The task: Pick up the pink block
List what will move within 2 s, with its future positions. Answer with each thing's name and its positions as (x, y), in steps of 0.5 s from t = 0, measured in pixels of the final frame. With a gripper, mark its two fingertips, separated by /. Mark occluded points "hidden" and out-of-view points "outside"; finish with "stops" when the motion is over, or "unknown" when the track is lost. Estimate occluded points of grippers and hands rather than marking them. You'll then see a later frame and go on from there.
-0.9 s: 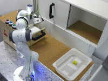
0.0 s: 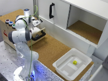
gripper: (33, 27)/(28, 30) (33, 28)/(29, 31) (32, 29)/(28, 32) (32, 30)/(27, 33) (32, 30)/(27, 33)

